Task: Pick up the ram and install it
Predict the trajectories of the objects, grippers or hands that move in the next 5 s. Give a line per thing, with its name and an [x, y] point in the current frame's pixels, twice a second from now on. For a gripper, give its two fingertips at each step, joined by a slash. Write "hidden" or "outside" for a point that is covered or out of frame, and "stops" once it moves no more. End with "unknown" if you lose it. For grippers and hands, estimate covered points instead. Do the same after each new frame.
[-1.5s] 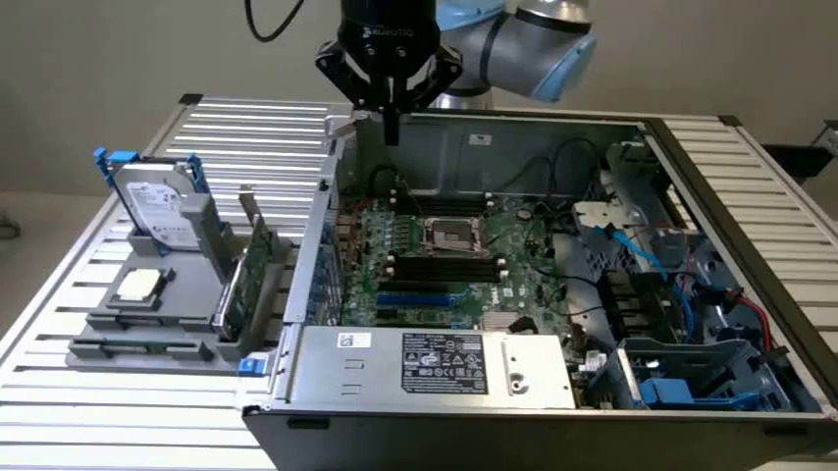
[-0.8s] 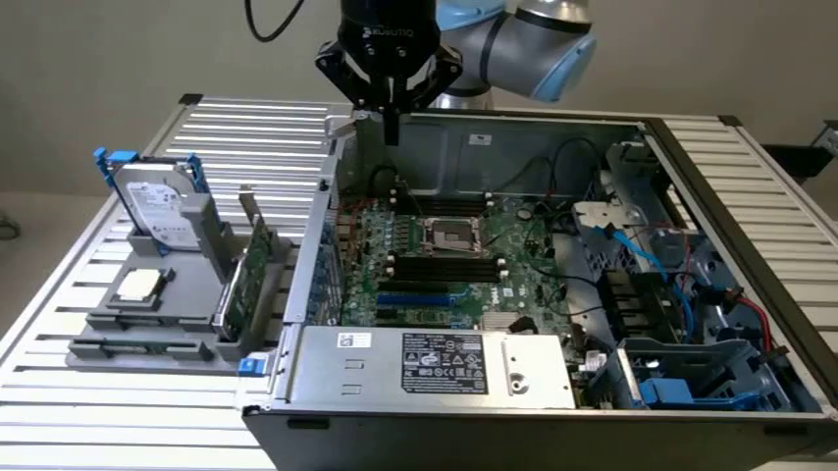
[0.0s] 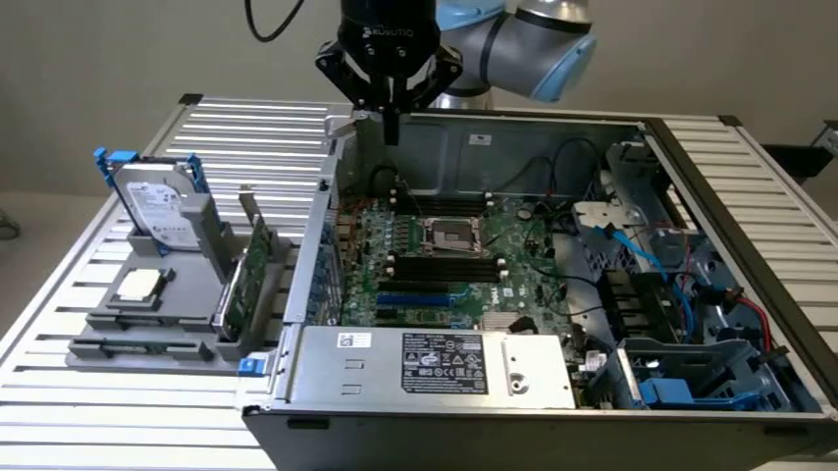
gripper: [393, 138]/[392, 138] [377, 138]/[376, 138] [358, 140]/[357, 140] [340, 143]/[339, 143] [325, 149]/[324, 149] [311, 155]/[311, 155] [292, 160]/[292, 160] [270, 165]/[269, 165] [247, 169]/[247, 169] [223, 172]/[223, 172] [199, 175]/[198, 175]

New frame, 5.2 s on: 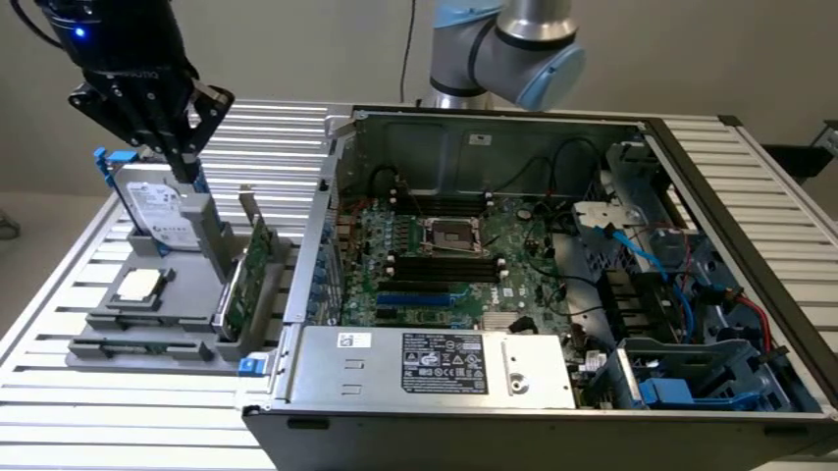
gripper: [189, 177]/[189, 177] [165, 184]/[165, 184] [149, 196]/[149, 196] [136, 209]/[135, 209] [120, 223]/[120, 223] [99, 232]/[98, 232] stops

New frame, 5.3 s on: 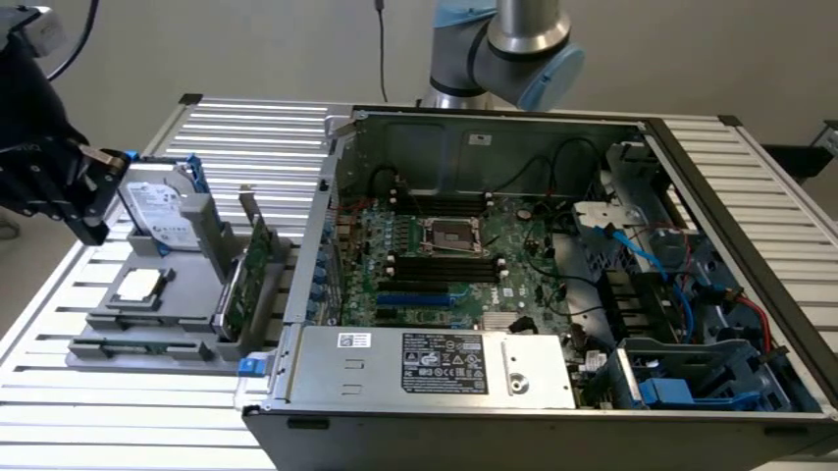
gripper: [97, 239]/[97, 239] [99, 242]/[98, 242] [100, 245]/[100, 246] [101, 248]/[101, 249] [102, 251]/[101, 251] [103, 253]/[102, 253] [103, 255]/[102, 256] [103, 257]/[102, 258] stops

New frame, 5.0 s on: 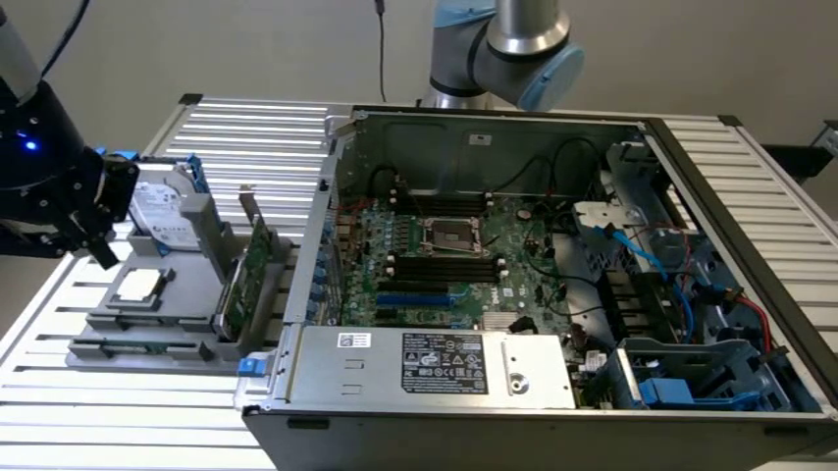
gripper: [106, 264]/[105, 264] [108, 265]/[108, 266] [111, 267]/[111, 267] [114, 268]/[113, 268] [115, 270]/[115, 270] [116, 271]/[116, 272] [115, 273]/[115, 273] [119, 267]/[111, 280] [123, 271]/[109, 293] [124, 281]/[111, 303] [125, 292]/[111, 315]

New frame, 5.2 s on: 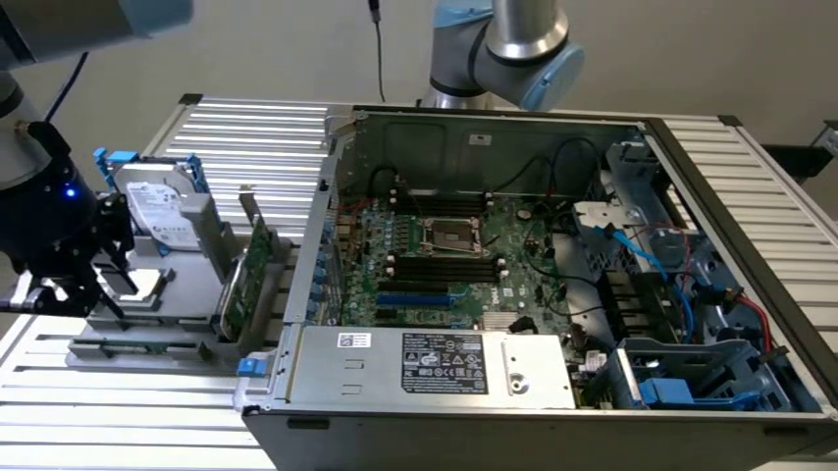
gripper: [125, 296]/[112, 319] [128, 303]/[115, 326] [130, 310]/[118, 333] [133, 316]/[122, 339] [136, 321]/[125, 344] [139, 326]/[129, 349] [142, 331]/[133, 354] [145, 335]/[136, 358] [149, 339]/[140, 361] stops

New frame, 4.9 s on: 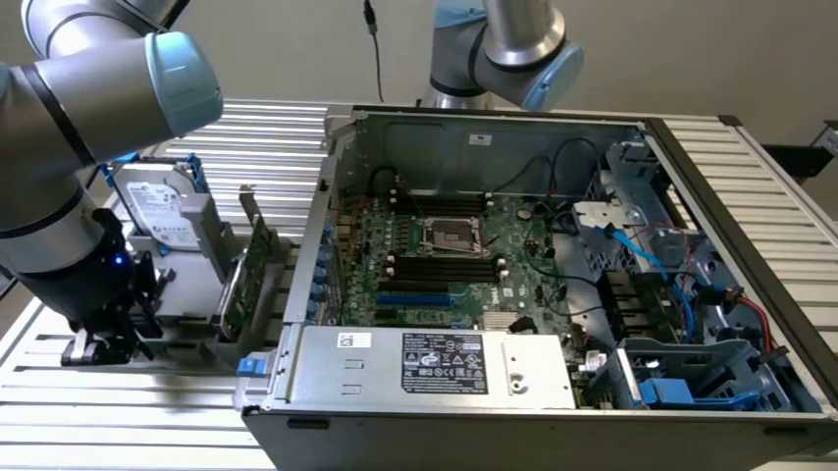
green RAM stick: [139, 348] [139, 348] [139, 348] [139, 348] [139, 348] [139, 348] [136, 345] [128, 339] [119, 328] [114, 315] [117, 305]
gripper: [150, 341]/[142, 363] [149, 344]/[142, 362] [148, 347]/[144, 359] [147, 351]/[145, 355] [146, 351]/[145, 354] [146, 351]/[145, 354] [145, 349]/[144, 353] [137, 340]/[136, 343] [129, 329]/[127, 332] [127, 317]/[125, 320] [135, 304]/[133, 307]

